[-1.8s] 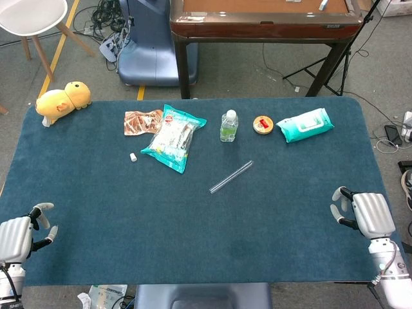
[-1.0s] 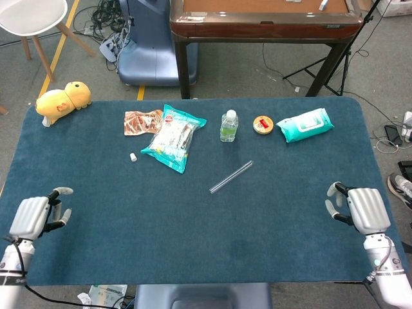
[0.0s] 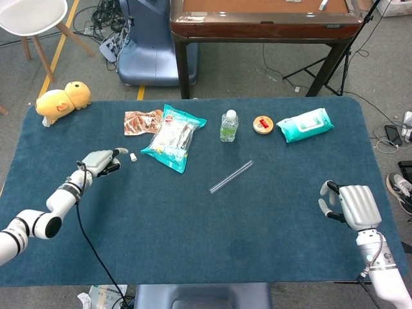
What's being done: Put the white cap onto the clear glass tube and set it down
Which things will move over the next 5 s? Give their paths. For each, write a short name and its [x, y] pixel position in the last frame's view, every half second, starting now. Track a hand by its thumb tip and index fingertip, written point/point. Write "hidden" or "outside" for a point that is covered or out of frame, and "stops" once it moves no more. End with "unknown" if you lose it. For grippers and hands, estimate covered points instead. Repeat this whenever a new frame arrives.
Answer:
small white cap: [133, 157] [133, 157] [135, 160] [138, 171] [139, 178] hidden hidden [135, 174] [129, 174] [128, 178] [129, 178]
left robot hand: [116, 160]/[127, 151] [122, 156]/[130, 150] [126, 159]/[133, 156] [123, 175]/[131, 175] [127, 185]/[136, 187] [137, 184]/[146, 185] [139, 181]/[147, 182] [135, 178]/[140, 180] [125, 177]/[132, 179] [121, 177]/[131, 179] [125, 179]/[132, 173]
right robot hand: [320, 200]/[321, 194] [323, 201]/[324, 195] [323, 201]/[324, 196] [323, 201]/[325, 197] [323, 203]/[325, 198] [325, 204]/[327, 198] [327, 204]/[329, 199] stops

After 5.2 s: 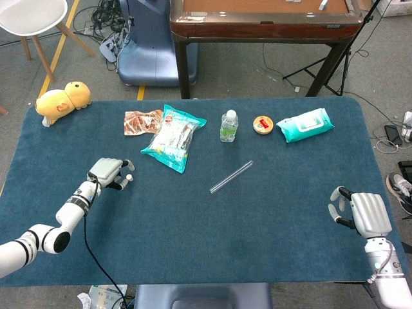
small white cap: [129, 178] [129, 178] [129, 178] [129, 178] [129, 178] [129, 177] [129, 175] [132, 181] [126, 184] [123, 186] [121, 187]
left robot hand: [127, 180]/[133, 169] [131, 179]/[135, 169] [129, 182]/[132, 172] [128, 183]/[131, 173] [129, 181]/[131, 173] [130, 180]/[131, 174] [130, 178]/[131, 172] [132, 184]/[133, 178] [126, 188]/[127, 181] [123, 189]/[124, 182] [121, 190]/[122, 183]
right robot hand: [330, 205]/[332, 200] [332, 206]/[334, 200] [333, 206]/[335, 201] [333, 206]/[335, 201] [334, 206]/[337, 201] [335, 205]/[337, 201] [332, 205]/[333, 200] [295, 198]/[297, 189] [263, 188]/[261, 178] [244, 182]/[240, 172] [234, 182]/[231, 174]

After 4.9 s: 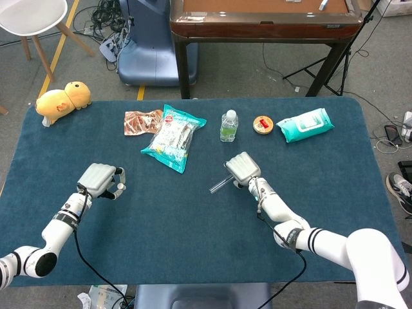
small white cap: [122, 187] [120, 188] [119, 188] [118, 184] [112, 164] [112, 156] [123, 162] [133, 167] [139, 170] [143, 172] [144, 173]
clear glass tube: [231, 177] [231, 176] [230, 176] [225, 174] [216, 171] [203, 174] [191, 176] [181, 177] [176, 178] stops
left robot hand: [122, 190]/[122, 183] [120, 191]/[121, 184] [120, 192]/[120, 185] [118, 187]/[119, 180] [111, 168]/[111, 160] [111, 160]/[110, 152] [122, 166]/[122, 158] [132, 171]/[133, 163] [138, 174]/[139, 166] [142, 175]/[142, 168] [143, 177]/[143, 168]
right robot hand: [234, 182]/[231, 174] [232, 180]/[230, 173] [231, 180]/[228, 174] [224, 179]/[222, 172] [212, 175]/[212, 168] [196, 178]/[196, 170] [184, 179]/[184, 171] [175, 180]/[175, 172] [172, 182]/[172, 174] [170, 182]/[170, 175] [169, 183]/[169, 175]

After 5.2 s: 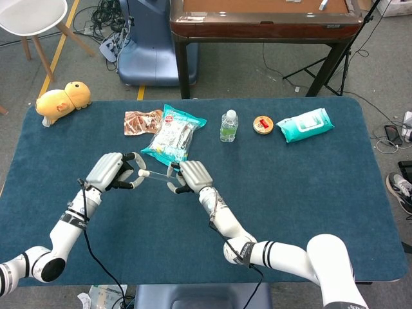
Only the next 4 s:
small white cap: [144, 173] [145, 174] [145, 174] [151, 176] [173, 183] [182, 189] [184, 194] [185, 197] [185, 197]
clear glass tube: [174, 180] [174, 181] [174, 180] [178, 178] [200, 180] [209, 185] [211, 189] [212, 192] [212, 192]
left robot hand: [143, 177]/[144, 169] [145, 178]/[146, 169] [144, 178]/[145, 164] [137, 177]/[138, 140] [127, 176]/[127, 139] [127, 180]/[126, 143] [127, 181]/[126, 145] [126, 180]/[126, 144] [94, 178]/[93, 153]
right robot hand: [168, 183]/[169, 176] [166, 183]/[166, 176] [166, 183]/[167, 175] [178, 182]/[178, 175] [201, 184]/[201, 177] [208, 189]/[208, 182] [210, 193]/[208, 183] [210, 194]/[206, 177] [254, 169]/[256, 159]

